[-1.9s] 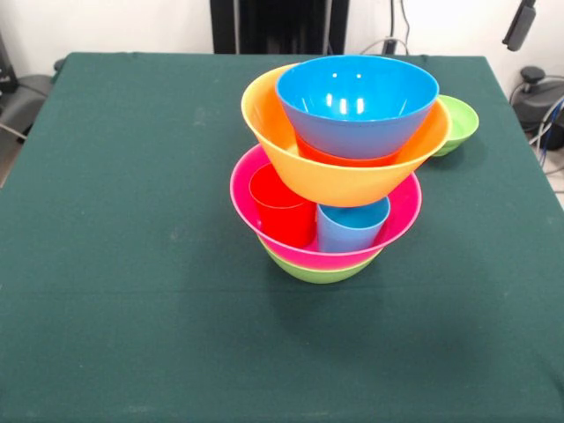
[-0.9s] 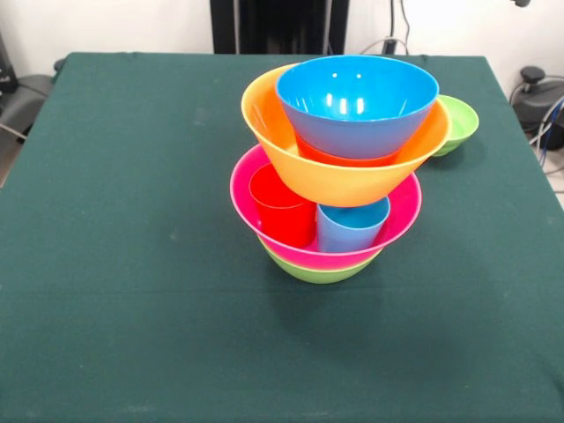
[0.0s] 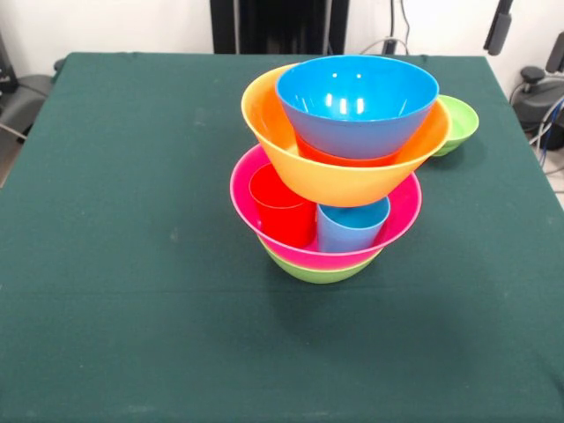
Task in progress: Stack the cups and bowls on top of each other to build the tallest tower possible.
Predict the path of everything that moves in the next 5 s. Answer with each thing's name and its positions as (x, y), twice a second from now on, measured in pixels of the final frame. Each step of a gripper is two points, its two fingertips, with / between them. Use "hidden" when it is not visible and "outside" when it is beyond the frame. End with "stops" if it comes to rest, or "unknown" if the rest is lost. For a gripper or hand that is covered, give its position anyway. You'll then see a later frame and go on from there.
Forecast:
gripper: (554, 65)/(506, 51) (535, 80)/(491, 66) (521, 100)/(479, 86) (497, 127)/(459, 111) (469, 142)/(435, 126) (451, 138)/(420, 122) (446, 135)/(417, 119) (464, 139)/(434, 124) (468, 148)/(438, 134) (454, 161)/(426, 146) (457, 161)/(430, 147)

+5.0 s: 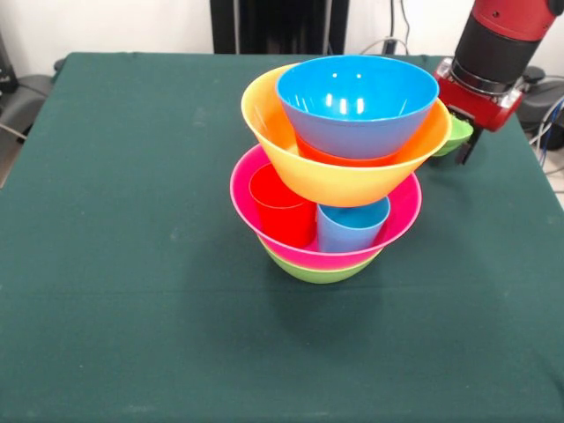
small green bowl: (442, 124) (442, 124) (443, 117) (443, 111) (445, 111) (449, 114) (449, 114) (448, 114) (443, 113) (444, 111) (439, 103)
gripper: (457, 161)/(430, 147) (477, 158)/(449, 144) (477, 160)/(450, 146) (470, 163)/(444, 149) (475, 153)/(449, 139) (501, 129)/(473, 115) (507, 124)/(479, 111) (482, 133)/(456, 118) (462, 135)/(438, 121) (463, 137)/(439, 123) (459, 131)/(454, 128)

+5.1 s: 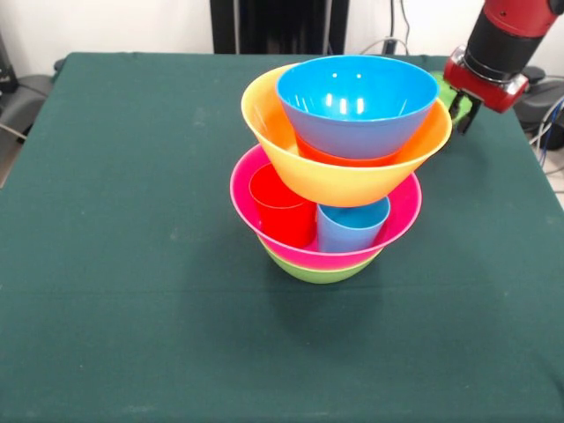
small green bowl: (437, 101) (440, 107) (471, 70) (500, 22) (501, 4) (490, 0) (466, 11) (423, 37) (411, 50) (416, 36) (388, 4)
gripper: (458, 130)/(456, 128) (465, 123)/(465, 123) (505, 88)/(505, 88) (558, 28)/(558, 28) (560, 1)/(560, 1) outside outside (485, 52)/(485, 52) (475, 72)/(475, 72) (486, 55)/(486, 55) outside

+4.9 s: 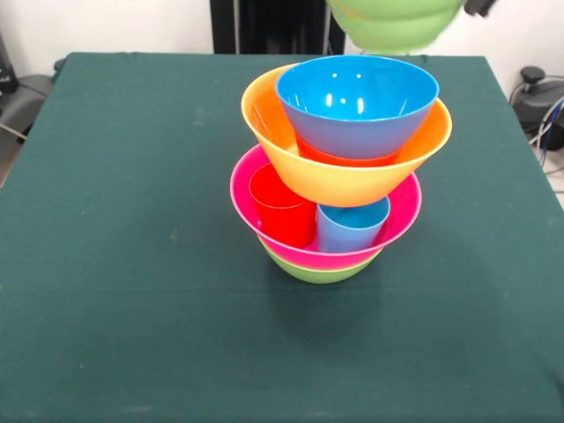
small green bowl: (397, 4) (352, 0) (319, 0) (317, 5) (324, 10) (334, 16) (335, 23) (333, 29) (343, 36) (355, 44) (375, 50)
gripper: (473, 8)/(473, 8) outside outside outside (392, 3)/(392, 3) (402, 14)/(402, 14) (404, 27)/(404, 27) (400, 36)/(400, 36) (408, 43)/(408, 43) (425, 50)/(425, 50) (447, 53)/(447, 53)

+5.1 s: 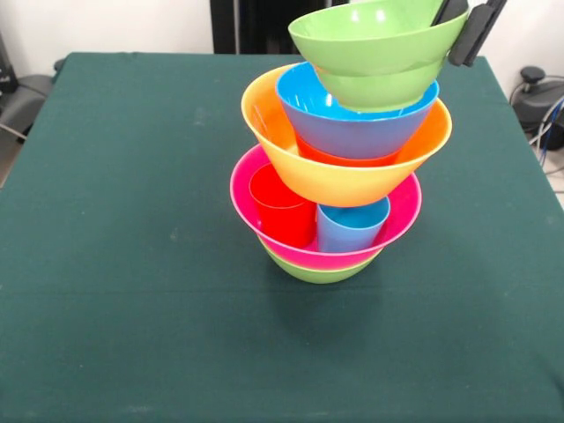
small green bowl: (379, 51) (391, 55) (392, 63) (368, 63) (344, 56) (328, 46) (324, 41) (326, 33) (329, 35) (332, 42) (343, 49)
gripper: (453, 53)/(453, 53) (466, 54)/(466, 54) (468, 62)/(468, 62) (443, 65)/(443, 65) (410, 60)/(410, 60) (391, 51)/(391, 51) (384, 50)/(384, 50) (390, 39)/(390, 39) (393, 41)/(393, 41) (395, 49)/(395, 49) (408, 53)/(408, 53)

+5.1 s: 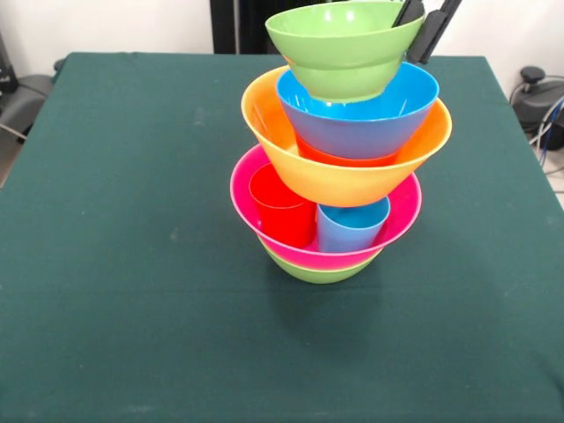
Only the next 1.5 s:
small green bowl: (345, 50) (359, 51) (378, 55) (382, 70)
gripper: (410, 53)/(410, 53) (425, 53)/(425, 53) (448, 55)/(448, 55) (450, 70)/(450, 70)

